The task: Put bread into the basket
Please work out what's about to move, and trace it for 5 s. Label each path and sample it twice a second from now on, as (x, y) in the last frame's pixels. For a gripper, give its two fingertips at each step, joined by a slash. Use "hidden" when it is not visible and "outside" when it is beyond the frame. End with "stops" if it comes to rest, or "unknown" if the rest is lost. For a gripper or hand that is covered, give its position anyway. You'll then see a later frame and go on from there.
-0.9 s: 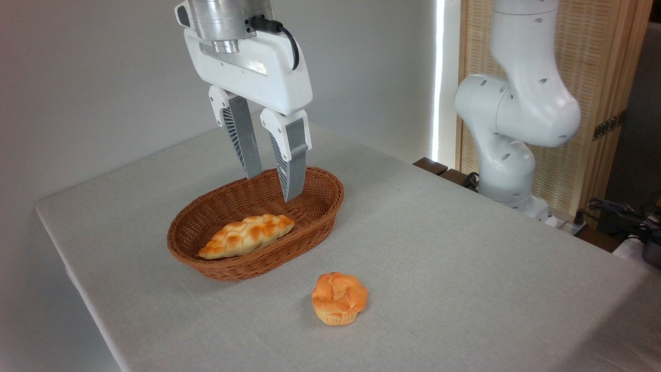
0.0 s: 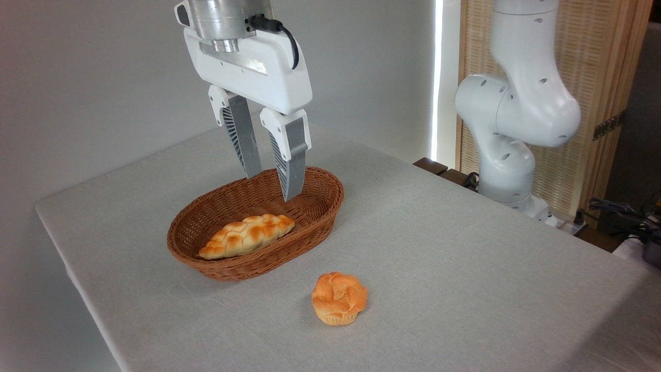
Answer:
robot gripper: (254, 176)/(292, 198) (254, 176)/(292, 198) (254, 177)/(292, 199) (260, 175)/(298, 198) (275, 177)/(313, 200) (299, 198)/(340, 221) (326, 230)/(371, 255) (332, 246)/(372, 272) (325, 260)/(362, 287) (324, 267)/(357, 296) (325, 269)/(358, 298)

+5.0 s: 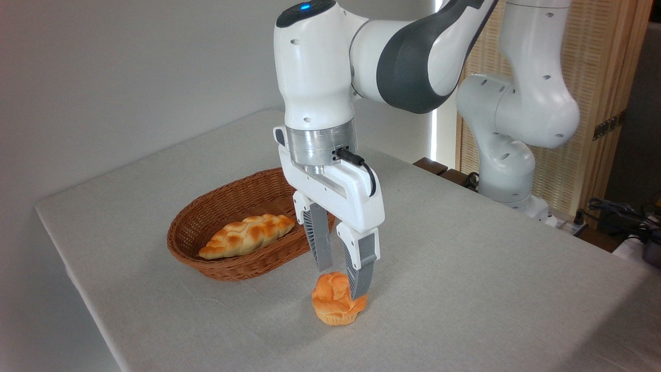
round orange bread roll: (339, 299) (337, 299) (340, 303) (340, 303) (341, 302) (337, 287) (309, 223) (293, 189) (294, 199) stops
robot gripper: (325, 269)/(358, 298) (326, 280)/(357, 309) (330, 284)/(352, 305) (331, 286)/(348, 302) (333, 287)/(345, 297) (330, 271)/(338, 277) (302, 207)/(308, 212) (285, 170)/(290, 175) (286, 175)/(291, 180) (275, 164)/(287, 173) (266, 152)/(295, 171)

